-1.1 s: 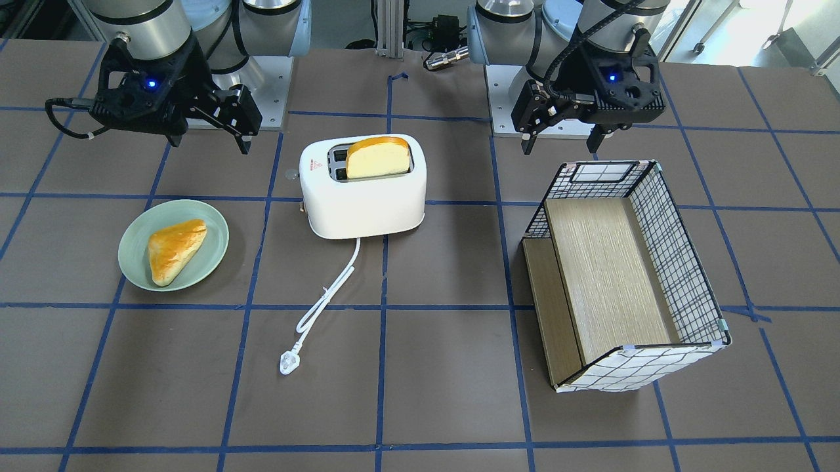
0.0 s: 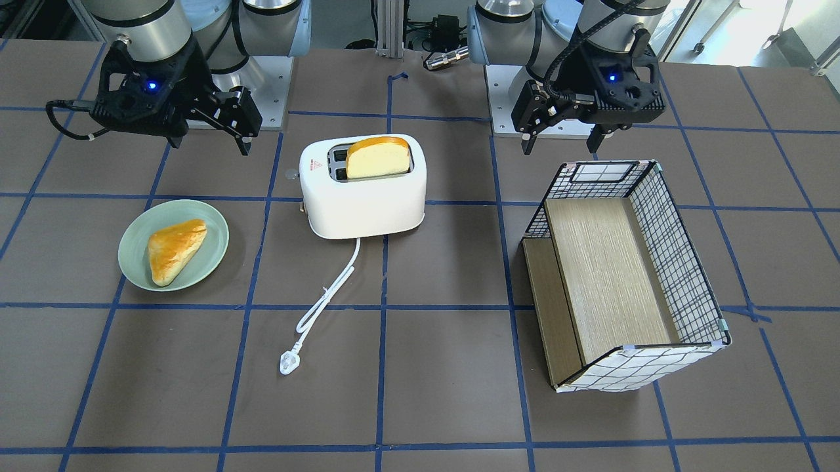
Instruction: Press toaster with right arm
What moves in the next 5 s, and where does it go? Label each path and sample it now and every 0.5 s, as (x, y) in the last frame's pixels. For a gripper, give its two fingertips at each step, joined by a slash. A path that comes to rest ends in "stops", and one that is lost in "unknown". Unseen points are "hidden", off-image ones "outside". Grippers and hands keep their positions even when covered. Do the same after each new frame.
robot's right gripper: (245, 151)/(182, 144) (246, 150)/(184, 143) (244, 150)/(182, 143) (244, 154)/(181, 147) (240, 156)/(177, 148) (211, 163)/(165, 158) (183, 169)/(183, 169) (209, 176)/(209, 176) (255, 166)/(255, 167) (275, 159)/(275, 160) (286, 160)/(286, 160)

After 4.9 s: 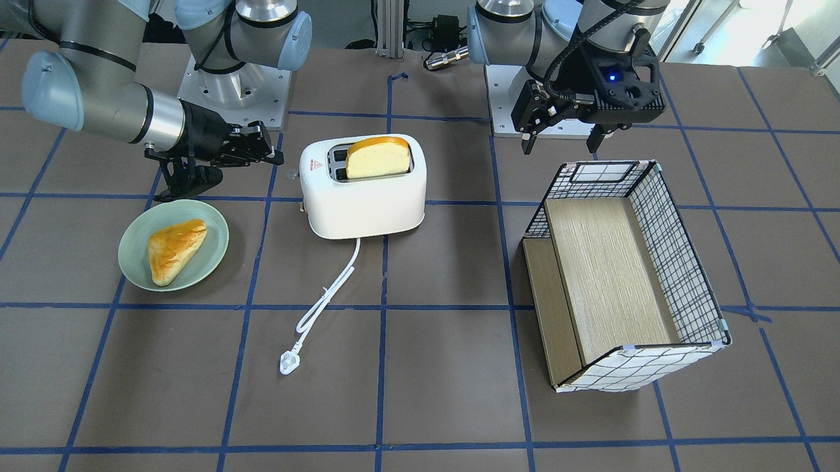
robot's right gripper: (285, 159)/(285, 159) (287, 164)/(287, 164) (290, 169)/(290, 170) (290, 176)/(290, 176) (292, 184)/(292, 184) (292, 187)/(292, 187) (282, 177)/(282, 177) (254, 165)/(234, 167) (191, 167)/(139, 157) (176, 166)/(117, 150) (224, 167)/(165, 149)

